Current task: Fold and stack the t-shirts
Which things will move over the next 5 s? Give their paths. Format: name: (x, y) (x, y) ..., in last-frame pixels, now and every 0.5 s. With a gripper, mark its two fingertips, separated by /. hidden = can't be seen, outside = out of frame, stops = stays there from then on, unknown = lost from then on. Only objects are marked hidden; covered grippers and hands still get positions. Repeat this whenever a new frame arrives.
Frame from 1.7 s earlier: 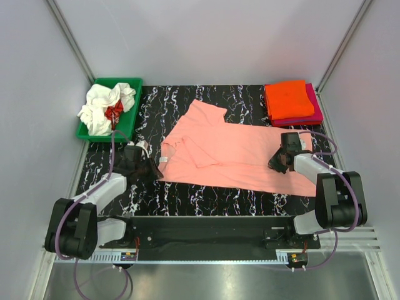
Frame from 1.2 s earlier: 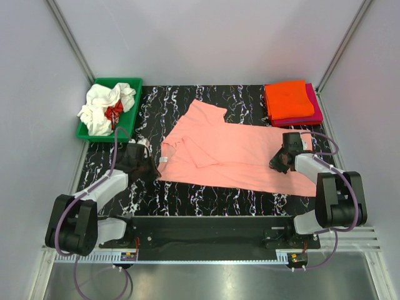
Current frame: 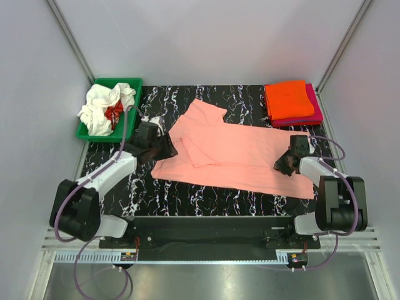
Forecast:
robot's left gripper: (171, 155)/(177, 153) (190, 164)/(197, 163) (197, 159)/(200, 159) (203, 151)/(203, 151) (192, 163)/(197, 162) (192, 166)/(197, 164) (194, 163)/(197, 163) (197, 160)/(197, 160) (205, 149)/(205, 149) (212, 143)/(212, 143) (208, 143)/(213, 143)

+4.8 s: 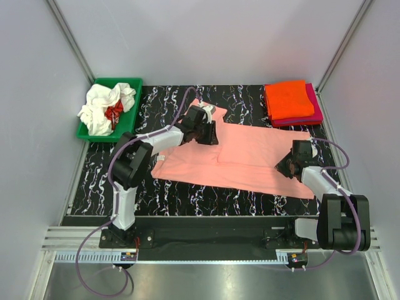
salmon pink t-shirt: (231, 154) (231, 154) (224, 158) (219, 161) (219, 161) (219, 161) (219, 161) (219, 161) (219, 159) (222, 159) (225, 163)
robot's left gripper: (214, 142)/(218, 143) (184, 148)/(190, 147) (170, 172)/(176, 169) (153, 130)/(164, 127) (164, 113)/(174, 110) (169, 115)/(178, 112) (174, 113)/(180, 112) (183, 111)/(183, 111) (176, 102)/(176, 102) (173, 111)/(173, 111) (169, 126)/(169, 126)
robot's right gripper: (276, 167)/(278, 168) (275, 162)/(277, 164) (281, 153)/(283, 155) (291, 138)/(293, 141) (292, 126)/(296, 130) (290, 132)/(295, 136) (291, 129)/(296, 133) (293, 132)/(293, 132) (294, 129)/(294, 129) (296, 126)/(296, 126) (299, 130)/(299, 130)

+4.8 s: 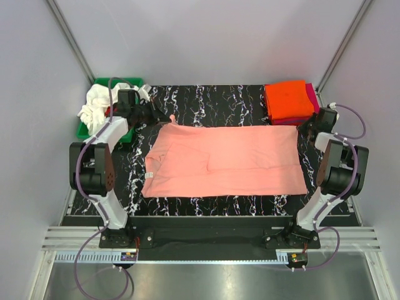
salmon pink t-shirt: (225, 161) (226, 166) (227, 170) (226, 172) (225, 172) (225, 172) (225, 172) (226, 171) stops
robot's left gripper: (171, 120)/(171, 120) (168, 138)/(168, 138) (163, 155)/(163, 155) (159, 157)/(159, 157) (160, 170)/(160, 170) (160, 174)/(162, 173) (157, 158)/(164, 154) (160, 149)/(166, 146) (163, 137)/(169, 134) (158, 134)/(158, 133) (154, 151)/(154, 151)
robot's right gripper: (298, 127)/(298, 127) (299, 137)/(299, 137) (304, 144)/(304, 144) (304, 150)/(304, 150) (305, 153)/(308, 158) (303, 153)/(306, 158) (292, 152)/(294, 156) (283, 151)/(285, 154) (292, 147)/(293, 150) (248, 135)/(251, 137) (190, 173)/(194, 176)

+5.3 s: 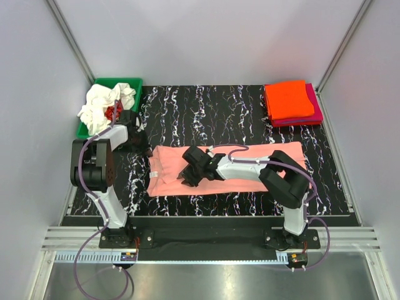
robot's left gripper: (152, 154)/(152, 154) (151, 154)/(151, 154) (151, 154)/(151, 154) (151, 154)/(151, 154) (149, 153)/(149, 153) (163, 138)/(164, 138) (163, 148)/(163, 148) (164, 133)/(166, 133) (169, 153)/(171, 152) (176, 175)/(178, 174) (176, 178)/(178, 177)
robot's right gripper: (179, 178)/(183, 182) (176, 177)/(179, 181) (178, 176)/(178, 176) (183, 178)/(183, 178) (184, 180)/(186, 181) (212, 152)/(214, 153) (247, 156)/(248, 156) (247, 152)/(249, 153) (208, 146)/(213, 146) (199, 154)/(204, 152) (200, 157)/(205, 154)

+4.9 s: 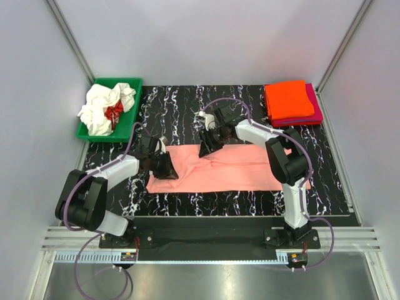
salmon pink t-shirt: (227, 167) (227, 167) (227, 167) (227, 167) (227, 167) (227, 167) (227, 167) (227, 164) (230, 155) (232, 151) (232, 151)
robot's left gripper: (176, 178)/(178, 177) (175, 180)/(177, 180) (175, 181)/(177, 180) (175, 181)/(177, 180) (174, 180)/(176, 180) (169, 173)/(173, 172) (168, 163)/(173, 162) (168, 148)/(172, 147) (186, 115)/(189, 114) (193, 104)/(198, 102) (200, 128)/(200, 128)
robot's right gripper: (200, 157)/(205, 155) (198, 156)/(203, 154) (197, 158)/(200, 156) (199, 158)/(199, 158) (205, 156)/(205, 156) (205, 157)/(206, 156) (211, 159)/(211, 159) (228, 141)/(229, 141) (245, 125)/(248, 125) (250, 128)/(253, 128) (253, 141)/(255, 141)

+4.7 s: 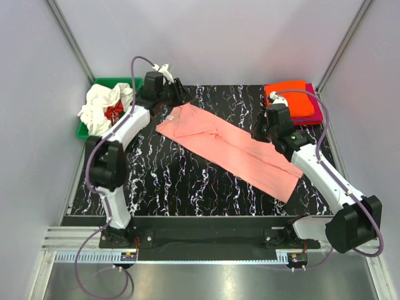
salmon pink t-shirt: (232, 151) (232, 151) (233, 149) (235, 144) (235, 143) (234, 141) stops
robot's left gripper: (188, 101)/(193, 99) (208, 147)/(208, 147) (207, 142)/(208, 142) (204, 134)/(206, 133) (175, 123)/(177, 122) (176, 115)/(177, 115) (177, 110)/(181, 108) (233, 177)/(240, 178) (254, 196)/(261, 195) (259, 197)/(265, 193) (265, 196)/(269, 193)
robot's right gripper: (251, 132)/(254, 132) (254, 143)/(257, 144) (256, 143)/(258, 143) (258, 142)/(261, 142) (258, 142)/(261, 142) (258, 142)/(260, 142) (263, 142)/(266, 143) (280, 144)/(283, 145) (284, 147)/(287, 148) (290, 148)/(292, 149) (295, 148)/(298, 149)

